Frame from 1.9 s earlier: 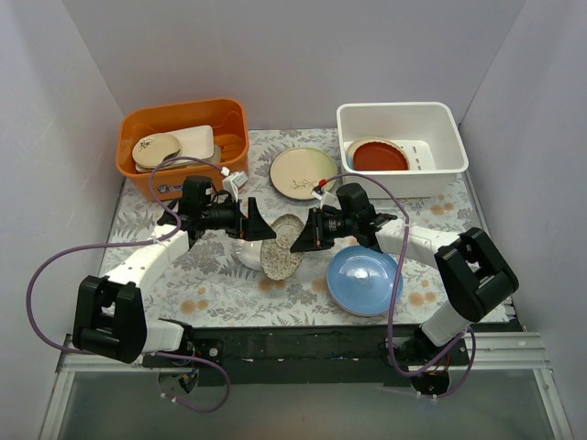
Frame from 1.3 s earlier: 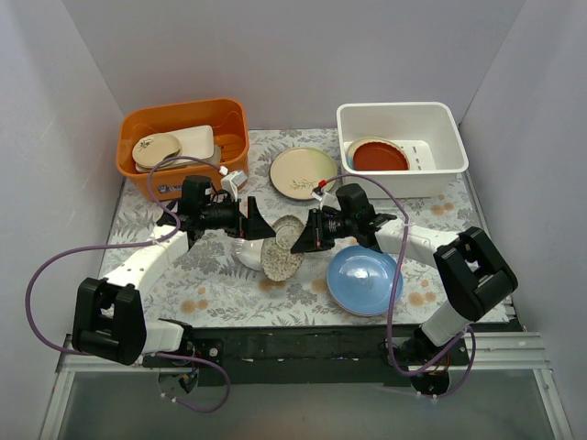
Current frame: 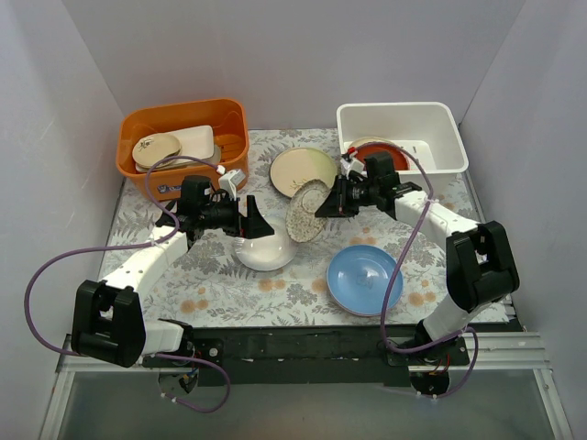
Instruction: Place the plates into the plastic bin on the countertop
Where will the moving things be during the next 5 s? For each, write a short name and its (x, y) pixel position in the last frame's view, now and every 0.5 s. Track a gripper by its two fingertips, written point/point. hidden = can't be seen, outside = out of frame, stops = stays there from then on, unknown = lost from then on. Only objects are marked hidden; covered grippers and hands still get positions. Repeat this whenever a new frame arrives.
speckled plate: (308, 211) (331, 181) (351, 155) (366, 143) (379, 131) (381, 133) (380, 136) (377, 142) (375, 148) (378, 153) (383, 157)
robot's right gripper: (316, 214)/(318, 214) (338, 185)/(340, 186) (358, 159)/(360, 160) (371, 148)/(373, 149) (385, 139)/(386, 141) (386, 137)/(388, 139) (384, 142)/(385, 143) (383, 145)/(384, 147) (381, 153)/(382, 155) (381, 158)/(382, 160) (384, 155)/(393, 168)

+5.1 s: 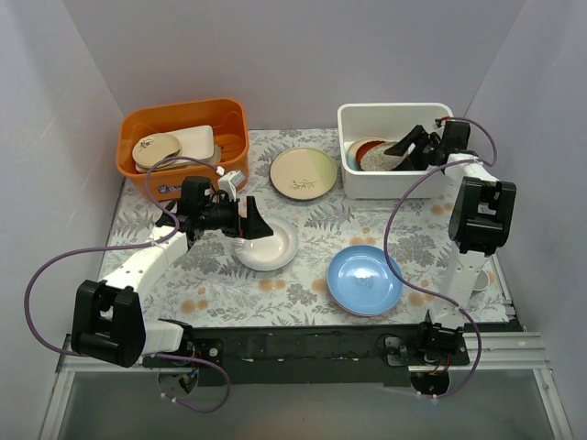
white fluted plate: (266, 243) (266, 243) (266, 243) (266, 243) (266, 243) (271, 242) (278, 240) (272, 239) (271, 232) (276, 227) (278, 228)
robot's left gripper: (253, 229)/(273, 232) (249, 229)/(270, 231) (235, 236)/(261, 234) (228, 241)/(256, 237) (235, 248)/(256, 244) (251, 243)/(253, 242) (255, 238)/(257, 237) (252, 237)/(254, 236) (249, 230)/(251, 230) (253, 224)/(255, 224) (255, 225)/(257, 225)
robot's right gripper: (385, 152)/(396, 166) (398, 116)/(412, 131) (399, 115)/(413, 130) (389, 123)/(403, 136) (372, 141)/(386, 151) (369, 145)/(383, 154) (358, 161)/(372, 168) (343, 176)/(357, 181) (330, 191)/(344, 194) (315, 209)/(329, 212) (301, 223)/(314, 225)

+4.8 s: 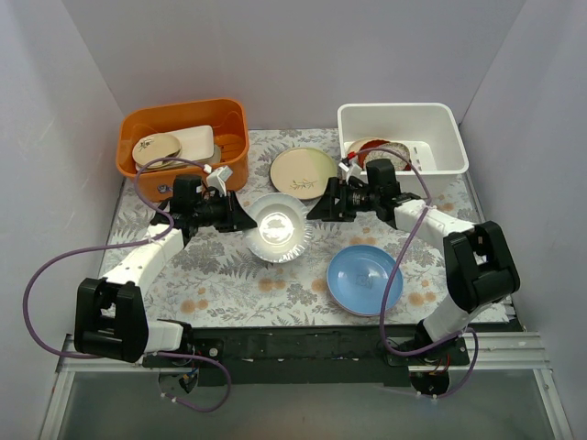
white fluted plate: (278, 227) (279, 229) (278, 230) (276, 231) (277, 232) (277, 231) (280, 224) (297, 201) (323, 173) (348, 151) (368, 135)
robot's right gripper: (307, 216)/(321, 218) (297, 227)/(311, 229) (298, 231)/(298, 231) (298, 231)/(298, 231) (299, 231)/(299, 231) (299, 231)/(299, 231) (300, 225)/(300, 225) (319, 204)/(319, 204) (344, 181)/(344, 181) (369, 159)/(369, 159) (389, 147)/(389, 147)

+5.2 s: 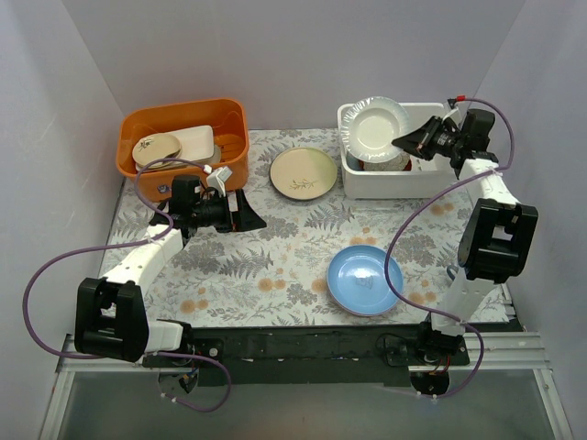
white fluted plate: (375, 129) (380, 124) (383, 127) (383, 137) (382, 145) (382, 149) (383, 151) (387, 152) stops
robot's right gripper: (394, 142)/(394, 142) (401, 136)/(401, 136) (400, 139)/(400, 139) (399, 153)/(399, 153) (399, 157)/(399, 157) (399, 159)/(400, 160) (404, 148)/(409, 154) (413, 134)/(423, 144) (418, 126)/(429, 135) (400, 132)/(411, 140) (389, 147)/(402, 154)

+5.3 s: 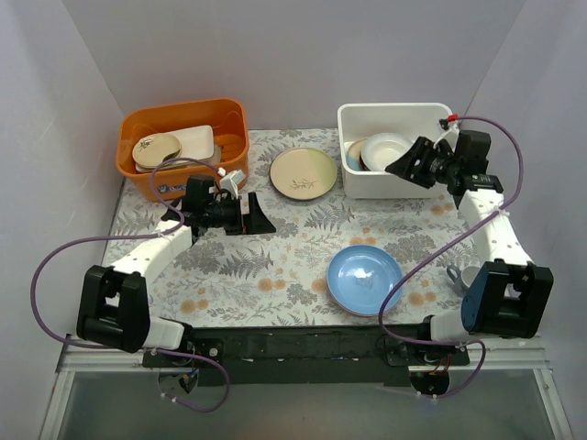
blue plate: (365, 280) (365, 280) (365, 280) (365, 280) (369, 280) (370, 280) (366, 288) (352, 272) (336, 254) stops
pink plate: hidden hidden hidden hidden (368, 281) (368, 281) hidden hidden hidden (338, 258) (339, 259)
robot's left gripper: (256, 230)/(275, 229) (271, 231)/(290, 231) (298, 249)/(317, 251) (314, 268)/(327, 270) (320, 274)/(331, 277) (324, 272)/(338, 275) (333, 276)/(334, 276) (315, 261)/(316, 262) (301, 249)/(303, 249) (302, 251)/(304, 251) (297, 251)/(314, 252)
robot's right gripper: (387, 168)/(399, 174) (389, 209)/(402, 214) (390, 235)/(403, 240) (390, 235)/(403, 239) (390, 235)/(403, 239) (388, 235)/(401, 240) (388, 234)/(401, 238) (386, 234)/(398, 238) (370, 235)/(381, 236) (368, 242)/(373, 242) (374, 245)/(374, 245)

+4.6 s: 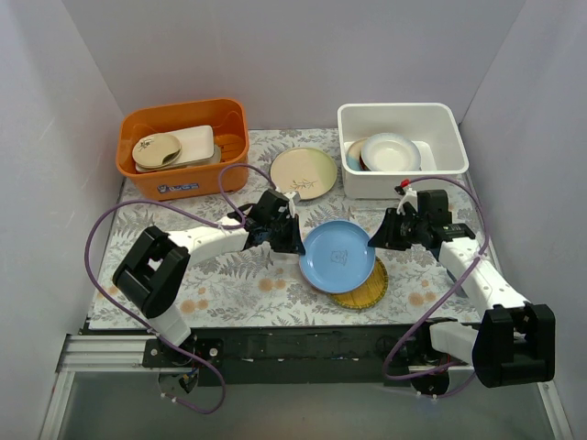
blue plate: (338, 257) (340, 253) (338, 250) (338, 243) (339, 236) (340, 224) (345, 199) (351, 179) (361, 162) (376, 148) (391, 137)
robot's left gripper: (303, 252)/(304, 252) (295, 251)/(317, 251) (294, 246)/(319, 247) (293, 239)/(319, 242) (290, 236)/(316, 240) (288, 232)/(315, 235) (288, 233)/(313, 238) (291, 233)/(316, 238) (292, 236)/(316, 241) (293, 239)/(317, 244) (289, 248)/(314, 251)
robot's right gripper: (369, 243)/(371, 243) (374, 245)/(374, 245) (372, 244)/(372, 244) (372, 237)/(372, 237) (373, 230)/(373, 230) (374, 218)/(374, 218) (380, 195)/(380, 195) (387, 178)/(387, 178) (399, 159)/(399, 159) (415, 148)/(415, 148) (428, 142)/(428, 142)

